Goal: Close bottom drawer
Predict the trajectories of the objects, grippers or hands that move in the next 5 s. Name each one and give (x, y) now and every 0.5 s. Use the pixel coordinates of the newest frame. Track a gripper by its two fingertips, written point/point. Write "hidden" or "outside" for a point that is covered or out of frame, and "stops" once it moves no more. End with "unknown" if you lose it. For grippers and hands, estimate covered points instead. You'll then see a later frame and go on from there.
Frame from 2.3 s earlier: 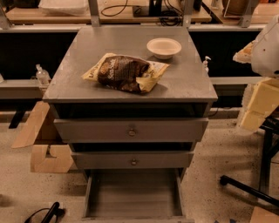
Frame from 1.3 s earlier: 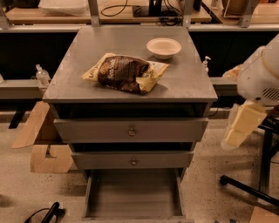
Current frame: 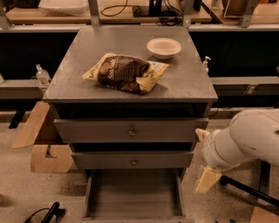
robot gripper with yellow fingers: (196, 130)/(197, 192) (194, 154)/(194, 208) (191, 177)/(191, 221) (190, 190)/(190, 221) (190, 202)/(189, 221) (187, 213)/(186, 221) outside outside outside outside outside

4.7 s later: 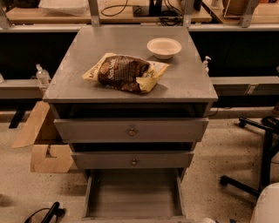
grey wooden drawer: (134, 198) (134, 198) (134, 197) (134, 195) (135, 191) (135, 186) (135, 182) (134, 179) stops
robot gripper with yellow fingers: outside outside (165, 221)/(163, 221) (163, 221)/(161, 221) (159, 219)/(157, 221) (155, 211)/(154, 215) (152, 203)/(151, 207) (150, 201)/(149, 204) stops

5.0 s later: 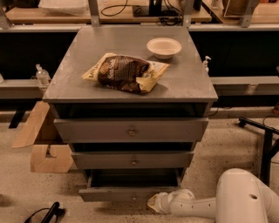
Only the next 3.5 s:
grey wooden drawer: (134, 178) (134, 178) (134, 178) (134, 178) (134, 177) (134, 175) (134, 172) (134, 170)
robot gripper with yellow fingers: (148, 201)/(147, 205) (150, 197)/(145, 216) (149, 199)/(146, 211) (148, 200)/(146, 203) (147, 198)/(146, 201) (147, 195)/(146, 198) (146, 192)/(145, 195) (145, 189)/(144, 193)

